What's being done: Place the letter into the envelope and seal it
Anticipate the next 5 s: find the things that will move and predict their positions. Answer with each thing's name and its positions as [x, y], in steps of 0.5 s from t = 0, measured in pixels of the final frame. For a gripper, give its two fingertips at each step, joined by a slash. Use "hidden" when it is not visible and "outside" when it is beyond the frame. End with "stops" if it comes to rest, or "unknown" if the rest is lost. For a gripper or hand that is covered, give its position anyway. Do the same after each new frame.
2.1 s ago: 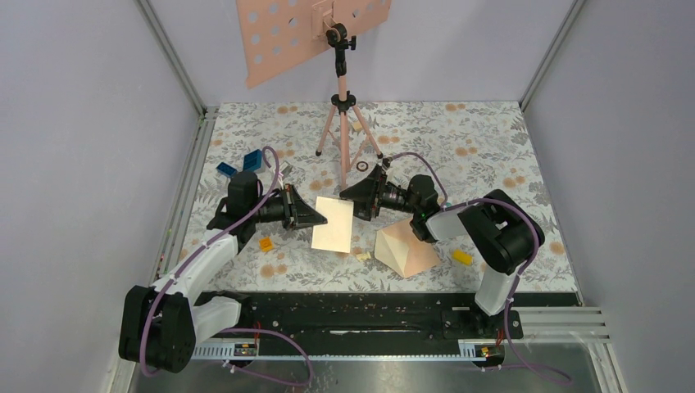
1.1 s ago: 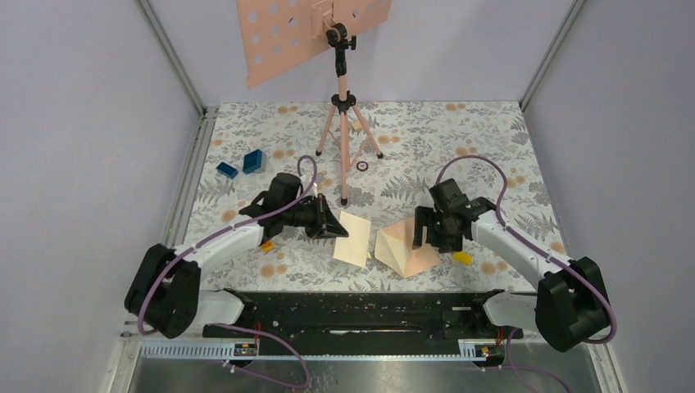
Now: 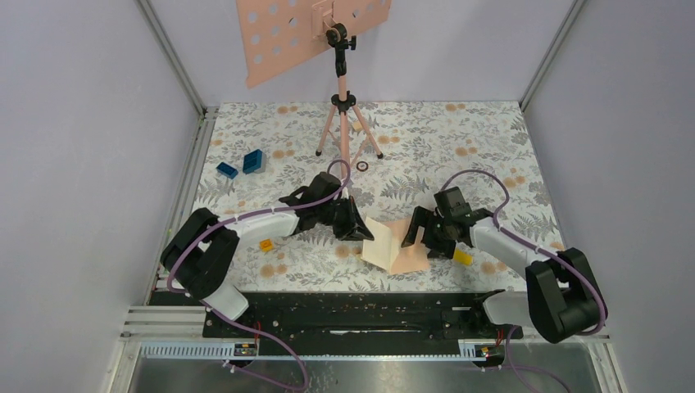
robot's left gripper: [373, 239]/[374, 238] [367, 238]/[367, 237] [366, 231]/[366, 230] [366, 230]/[366, 230] [368, 232]/[368, 232] [367, 230]/[368, 230] [367, 230]/[367, 230] [362, 231]/[362, 231] [362, 224]/[362, 224] [363, 230]/[364, 230] [364, 230]/[364, 230]

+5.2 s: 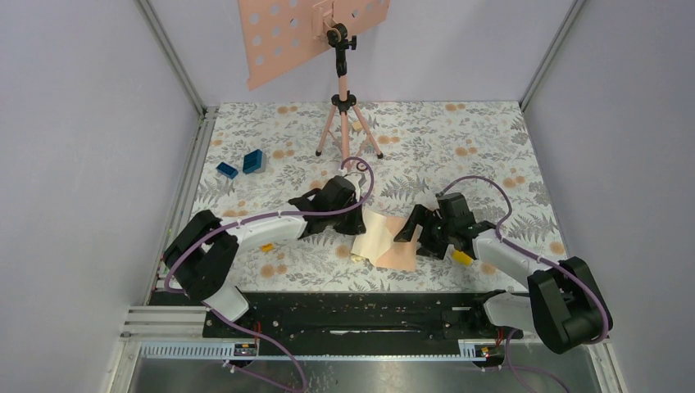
robot's right gripper: [395, 239]/[417, 252] [392, 237]/[412, 250] [392, 237]/[411, 250] [392, 237]/[411, 250] [392, 236]/[411, 250] [404, 244]/[411, 246] [395, 246]/[396, 247] stops

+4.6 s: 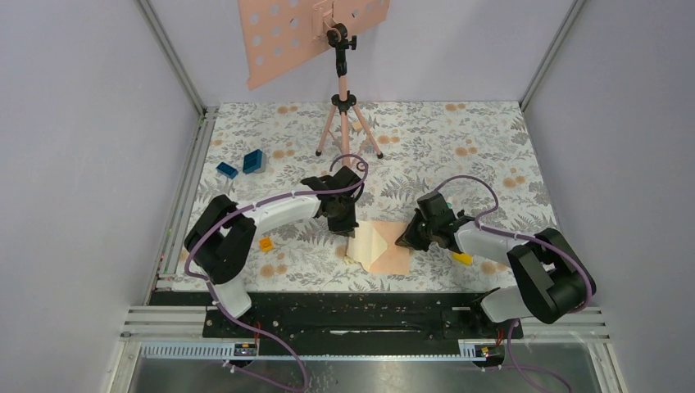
robot's left gripper: [353, 236]/[354, 236] [353, 237]/[353, 237] [356, 239]/[356, 239] [357, 235]/[357, 235] [356, 230]/[356, 230] [358, 228]/[358, 228] [359, 232]/[359, 232] [358, 232]/[358, 232] [359, 234]/[359, 235] [368, 223]/[369, 223] [363, 233]/[363, 233]
robot's right gripper: [398, 242]/[398, 242] [398, 241]/[398, 241] [398, 241]/[398, 241] [398, 241]/[398, 241] [397, 240]/[397, 240] [397, 240]/[397, 240] [397, 240]/[397, 240] [395, 234]/[405, 241] [408, 234]/[425, 244] [415, 234]/[429, 243] [403, 227]/[415, 235]

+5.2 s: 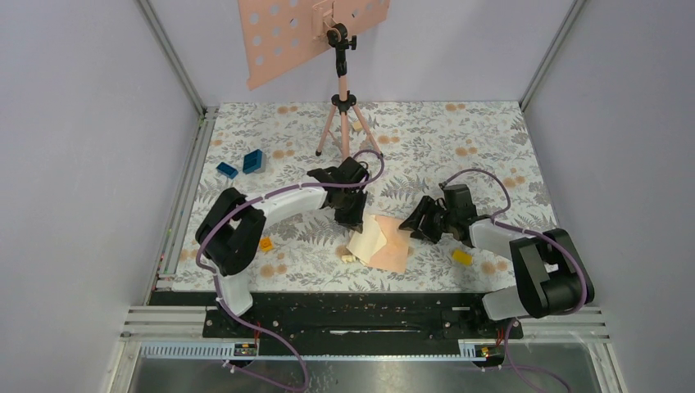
cream folded letter: [367, 239] [368, 239] [370, 241] [377, 243] [382, 244] [380, 241] [379, 238] [376, 241] [374, 245] stops
robot's left gripper: [361, 231]/[362, 231] [360, 230]/[361, 230] [364, 231]/[364, 231] [374, 234]/[374, 234] [374, 241]/[374, 241] [373, 240]/[373, 240] [374, 228]/[375, 228] [372, 228]/[373, 228] [363, 242]/[364, 242] [359, 238]/[359, 238] [358, 236]/[358, 236]
robot's right gripper: [400, 227]/[411, 235] [393, 228]/[403, 235] [400, 233]/[417, 243] [415, 252]/[428, 261] [414, 256]/[414, 256] [407, 259]/[407, 259] stops

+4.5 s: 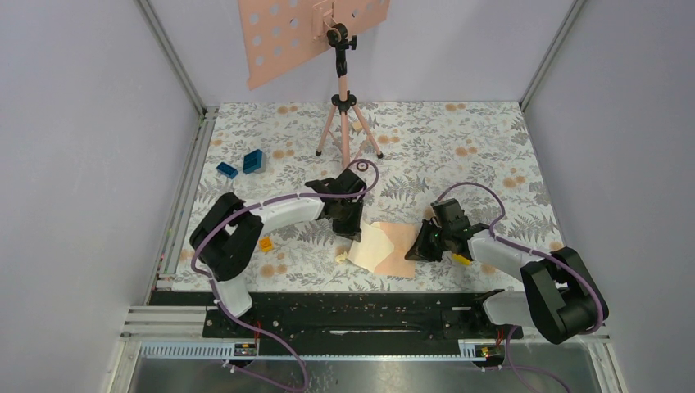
robot's left gripper: [359, 239]/[360, 239] [358, 236]/[358, 236] [360, 237]/[361, 237] [363, 240]/[364, 240] [363, 241]/[364, 241] [367, 240]/[367, 240] [373, 241]/[373, 241] [377, 243]/[378, 243] [379, 245]/[380, 245] [372, 246]/[377, 246] [371, 238]/[374, 238]
robot's right gripper: [407, 256]/[407, 256] [408, 256]/[408, 256] [408, 256]/[408, 256] [408, 256]/[408, 256] [408, 256]/[408, 256] [408, 256]/[408, 256] [408, 256]/[408, 256] [408, 256]/[408, 256] [408, 256]/[408, 256] [419, 254]/[424, 256] [422, 254]/[431, 258]

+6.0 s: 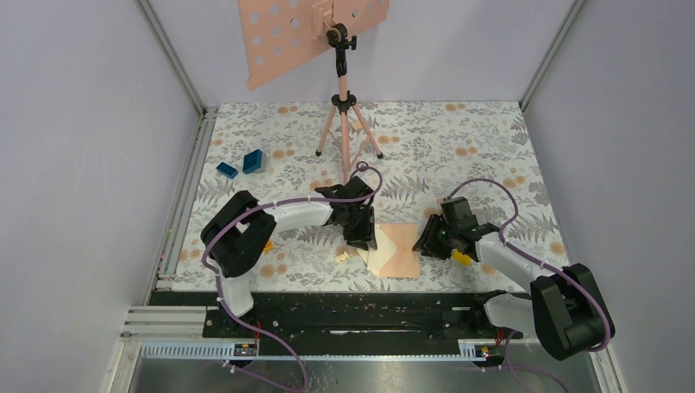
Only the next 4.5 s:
robot's left gripper: [369, 248]/[376, 247] [372, 248]/[378, 247] [379, 254]/[384, 253] [384, 257]/[388, 256] [386, 256]/[387, 256] [393, 250]/[393, 250] [385, 242]/[385, 242] [383, 253]/[384, 253] stops
robot's right gripper: [414, 248]/[422, 252] [414, 248]/[422, 252] [411, 247]/[419, 252] [412, 248]/[419, 253] [414, 251]/[423, 255] [412, 254]/[412, 254] [417, 260]/[417, 260] [404, 213]/[420, 220] [403, 228]/[418, 242] [407, 228]/[412, 239]

